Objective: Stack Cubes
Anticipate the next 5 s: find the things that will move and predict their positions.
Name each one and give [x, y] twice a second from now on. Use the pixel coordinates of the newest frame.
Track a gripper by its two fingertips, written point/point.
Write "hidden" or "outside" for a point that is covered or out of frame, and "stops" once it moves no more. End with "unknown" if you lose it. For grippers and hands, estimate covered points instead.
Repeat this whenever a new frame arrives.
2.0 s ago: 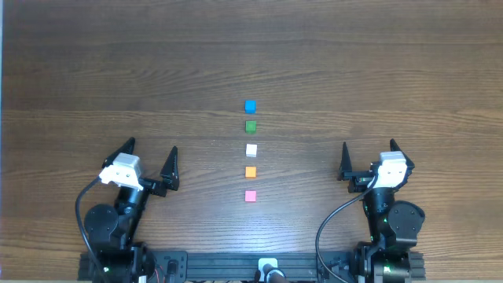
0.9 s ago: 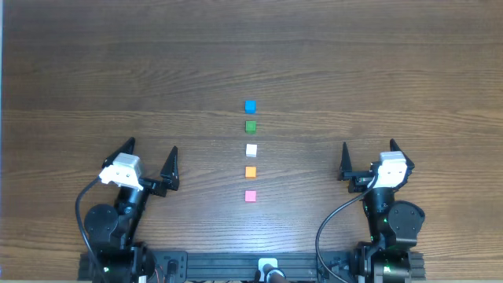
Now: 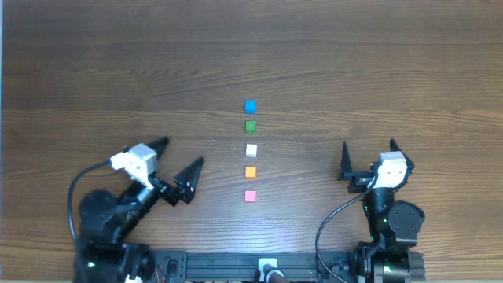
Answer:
robot's left gripper: [164, 140]/[197, 155] [227, 137]/[253, 159] [237, 195]/[275, 193] [231, 201]/[263, 196] [237, 195]/[265, 192] [242, 197]/[262, 196] [248, 197]/[256, 197] [245, 194]/[252, 193] [251, 142]/[259, 141] [251, 148]/[258, 148] [249, 146]/[257, 145]

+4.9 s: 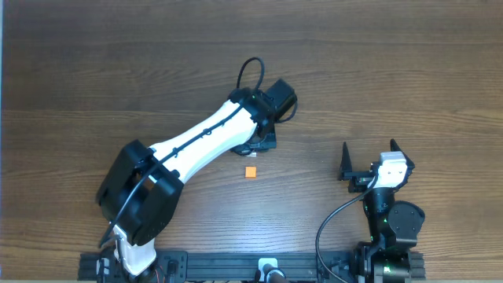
robot's left gripper: [249, 147]/[256, 146] [250, 147]/[258, 147] [249, 149]/[257, 148] [249, 150]/[256, 149] [249, 149]/[256, 149] [239, 150]/[265, 148] [241, 173]/[274, 170] [241, 180]/[266, 177] [242, 176]/[262, 174] [244, 175]/[257, 173] [245, 177]/[253, 176]

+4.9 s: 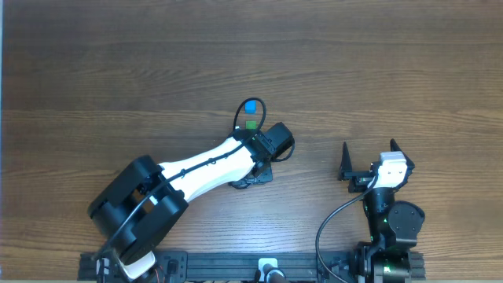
robot's left gripper: [244, 177]/[254, 176] [246, 177]/[253, 176] [252, 155]/[260, 154] [246, 146]/[254, 145] [250, 145]/[258, 145] [249, 147]/[257, 147] [249, 148]/[257, 147] [249, 148]/[257, 148] [245, 149]/[260, 148] [233, 133]/[268, 127] [178, 31]/[218, 19]

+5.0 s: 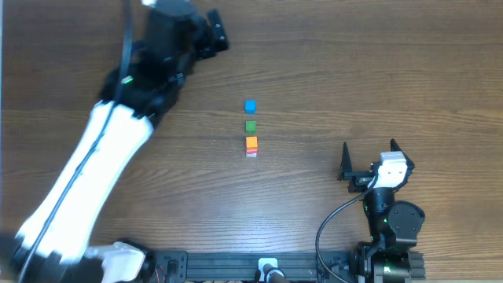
robot's left gripper: [178, 31]/[218, 19] [44, 26]/[103, 23] [85, 109]/[137, 117] [124, 128]/[167, 138] [136, 138]/[175, 146] [139, 141]/[177, 149] stops
robot's right gripper: [347, 143]/[390, 140] [347, 143]/[390, 140] [347, 143]/[390, 140] [347, 143]/[390, 140] [347, 143]/[390, 140] [347, 143]/[390, 140] [347, 143]/[391, 140] [355, 128]/[397, 129] [339, 75]/[383, 77] [263, 101]/[302, 99] [239, 125]/[274, 122]

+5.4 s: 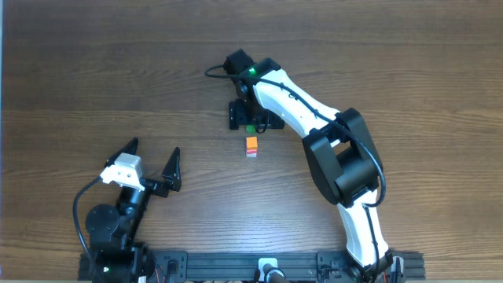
robot's right gripper: [240, 127]/[270, 127] [242, 128]/[259, 128] [247, 129]/[256, 129] [250, 126]/[255, 126] [252, 110]/[258, 110] [251, 137]/[256, 137] [251, 140]/[256, 140] stops

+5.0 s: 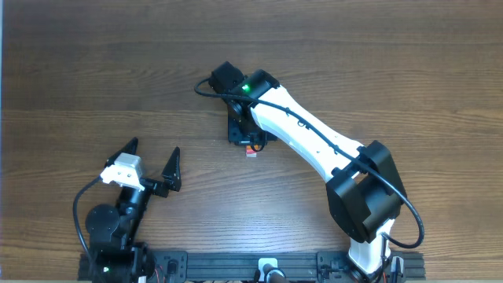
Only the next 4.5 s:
robot's right gripper: [249, 141]/[254, 141] [250, 142]/[255, 142] [235, 143]/[270, 142] [230, 123]/[268, 120] [235, 105]/[270, 102] [239, 112]/[265, 110] [244, 111]/[262, 110] [247, 110]/[258, 109] [251, 109]/[255, 109] [254, 97]/[258, 97]

